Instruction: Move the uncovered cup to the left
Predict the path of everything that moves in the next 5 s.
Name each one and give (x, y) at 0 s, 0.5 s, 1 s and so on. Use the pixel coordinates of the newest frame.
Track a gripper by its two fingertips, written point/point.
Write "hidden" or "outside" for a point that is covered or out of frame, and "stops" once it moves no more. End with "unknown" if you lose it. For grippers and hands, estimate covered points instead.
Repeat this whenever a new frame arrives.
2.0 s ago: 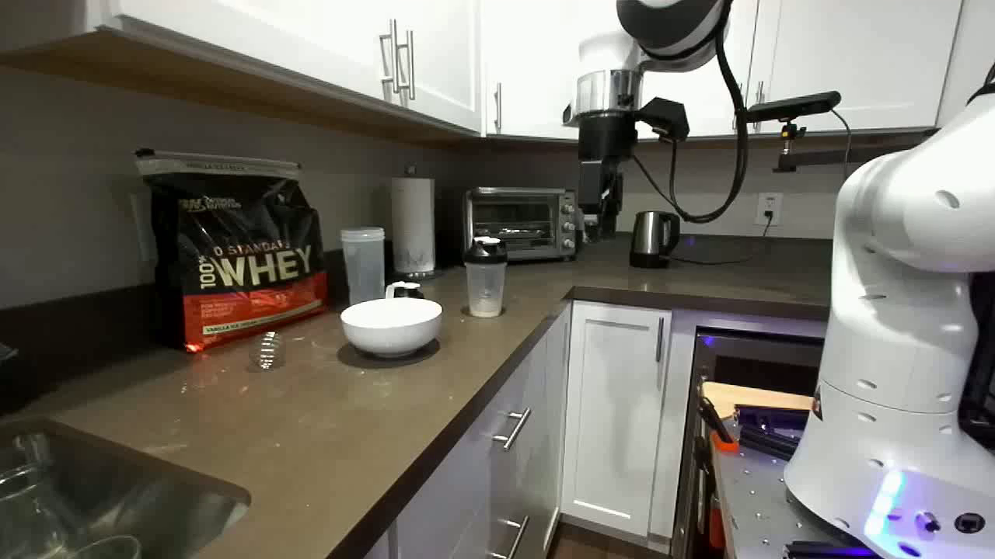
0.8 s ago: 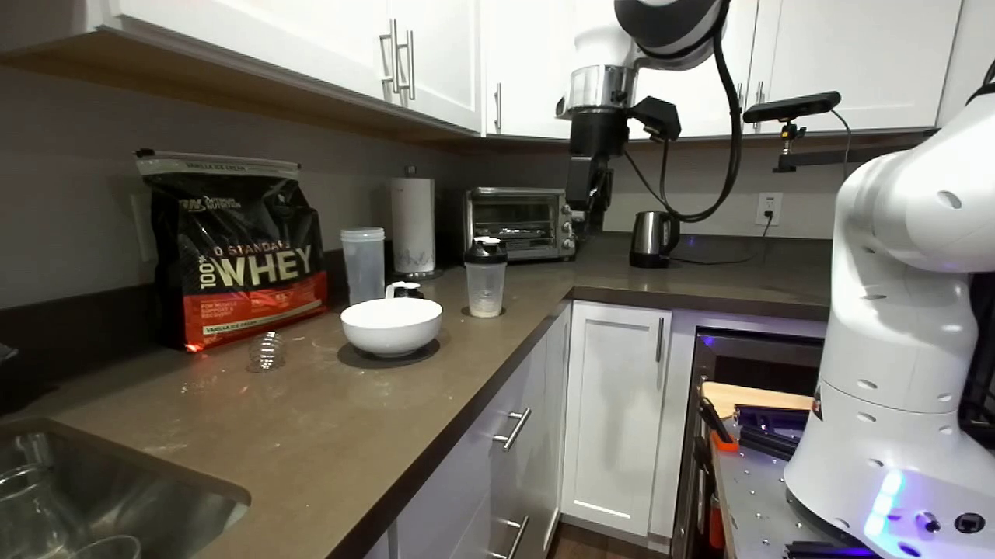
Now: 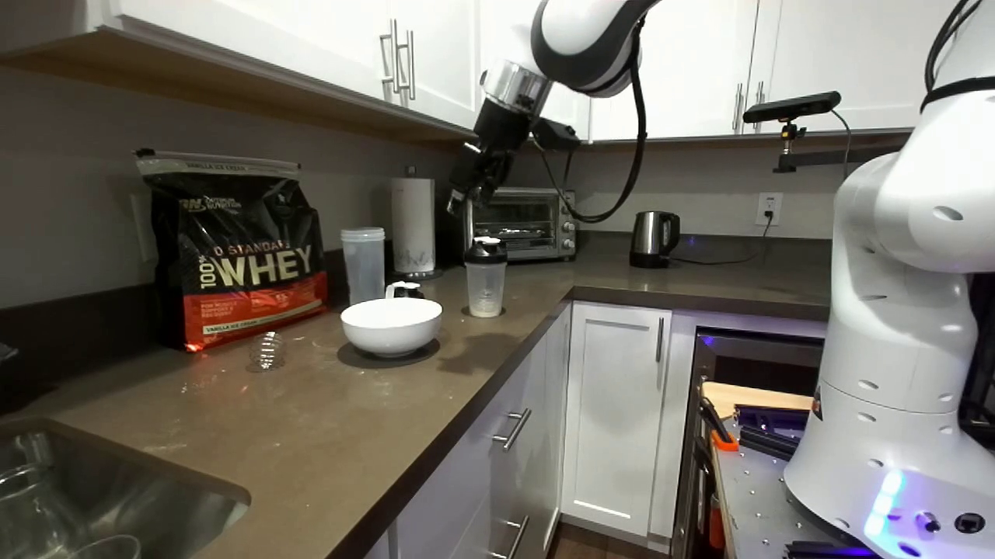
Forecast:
gripper: (481, 208)/(456, 214) (430, 200)/(406, 212) (412, 193)/(389, 210) (396, 200)/(372, 219) (376, 207)/(352, 226) (369, 210)/(345, 229) (369, 211)/(345, 229) (365, 212)/(341, 231) (358, 216)/(335, 237) stops

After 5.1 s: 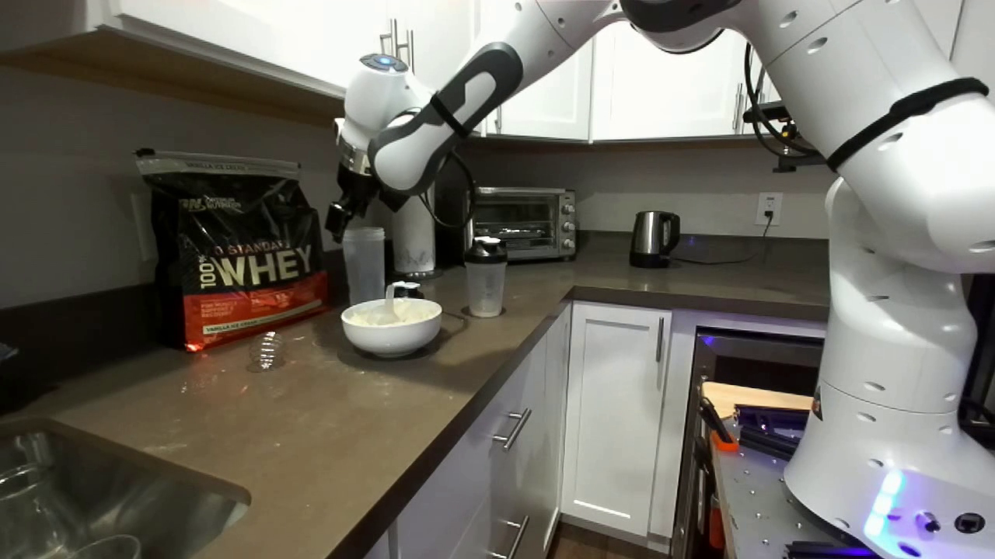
tall translucent shaker cup: (364, 269) (364, 269) (364, 269) (366, 267) (368, 262) (368, 256) (367, 247) (375, 243) (385, 236) (389, 225) (384, 219)
gripper: (359, 217)/(337, 240) (360, 225)/(341, 245) (361, 233)/(344, 251) (356, 240)/(346, 250) (355, 246)/(352, 250) (356, 247)/(354, 250) (355, 238)/(353, 241) (365, 236)/(363, 239) (378, 226)/(376, 229) (383, 213)/(381, 215) (378, 200)/(376, 202)

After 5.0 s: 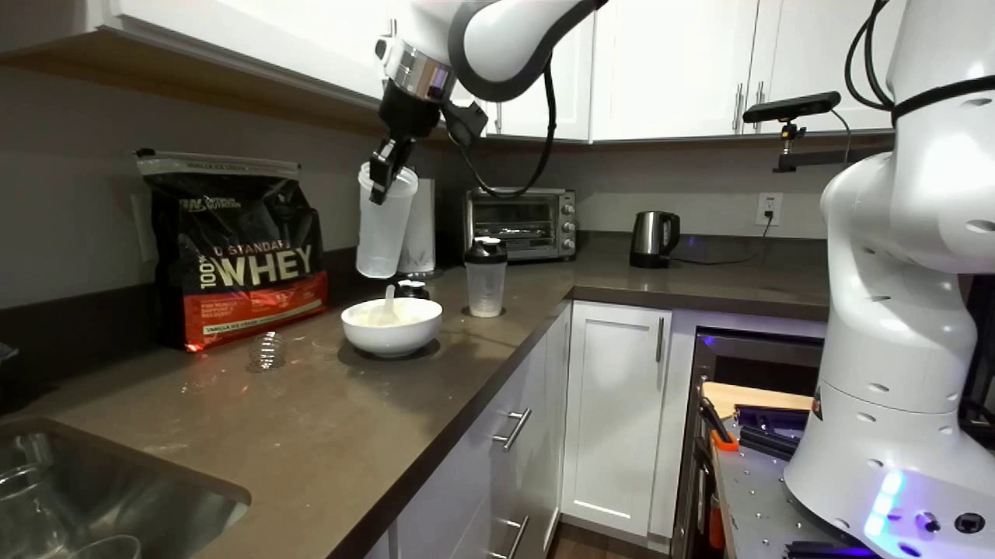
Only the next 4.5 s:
tall translucent shaker cup: (384, 219) (374, 210) (359, 219) (358, 231) (359, 252) (360, 277) (361, 307) (362, 331) (364, 342) (364, 342)
gripper: (378, 200)/(376, 202) (370, 185)/(369, 186) (358, 185)/(356, 186) (359, 194)/(358, 195) (361, 210)/(361, 211) (360, 234)/(360, 235) (360, 267)/(360, 269) (360, 288)/(360, 290) (357, 280)/(359, 290) (354, 252)/(357, 266)

